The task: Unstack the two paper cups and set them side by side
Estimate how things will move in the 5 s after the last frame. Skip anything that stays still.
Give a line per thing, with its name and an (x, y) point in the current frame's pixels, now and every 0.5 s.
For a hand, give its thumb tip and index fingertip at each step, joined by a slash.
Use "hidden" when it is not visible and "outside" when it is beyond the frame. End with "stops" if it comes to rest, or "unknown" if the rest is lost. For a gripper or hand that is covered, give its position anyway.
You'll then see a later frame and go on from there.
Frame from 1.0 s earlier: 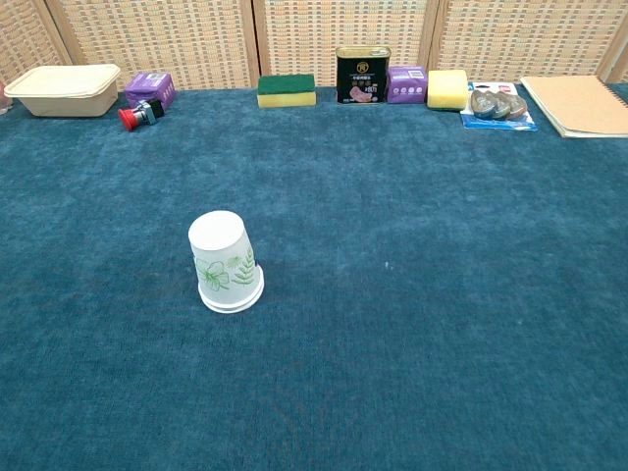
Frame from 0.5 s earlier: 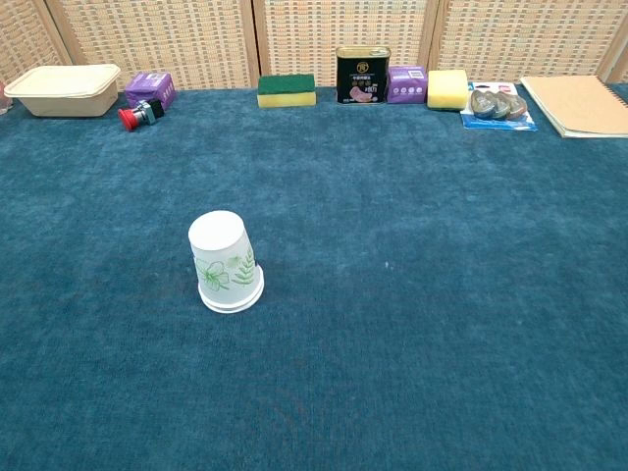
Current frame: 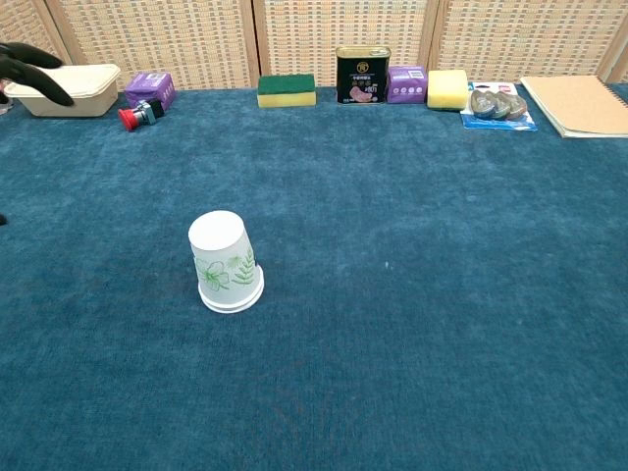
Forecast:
white paper cup with green floral print: (225, 260) (225, 260) (225, 260) (225, 260) (225, 260) (224, 261) (217, 233) (198, 179) (152, 170) (120, 217) (141, 242)
silver and black robot hand: (5, 221)/(72, 104) (136, 243)/(194, 160) (170, 256)/(215, 189) (188, 259)/(227, 203) (198, 257)/(233, 210) (197, 255)/(229, 212) (187, 227)/(219, 180) (160, 170)/(193, 118) (109, 158)/(140, 110) (80, 209)/(111, 164) (106, 235)/(137, 192)

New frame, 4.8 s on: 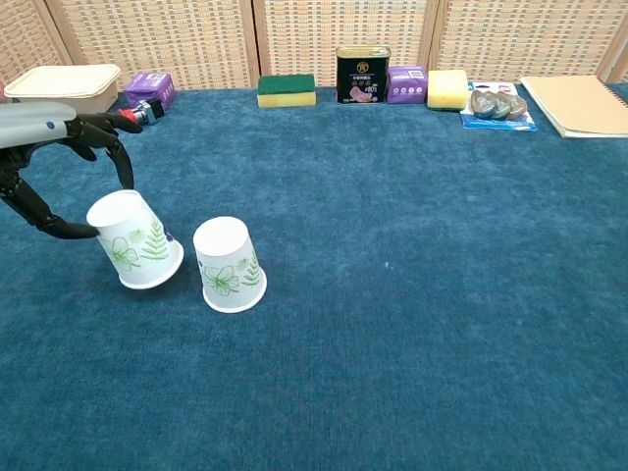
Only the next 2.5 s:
white paper cup with green floral print: (134, 239) (151, 246) (162, 251) (165, 252) stops
silver and black robot hand: (98, 233)/(129, 188) (118, 240)/(148, 197) (131, 244)/(161, 202) (137, 245)/(166, 203) (135, 245)/(173, 192) (108, 218)/(155, 124)

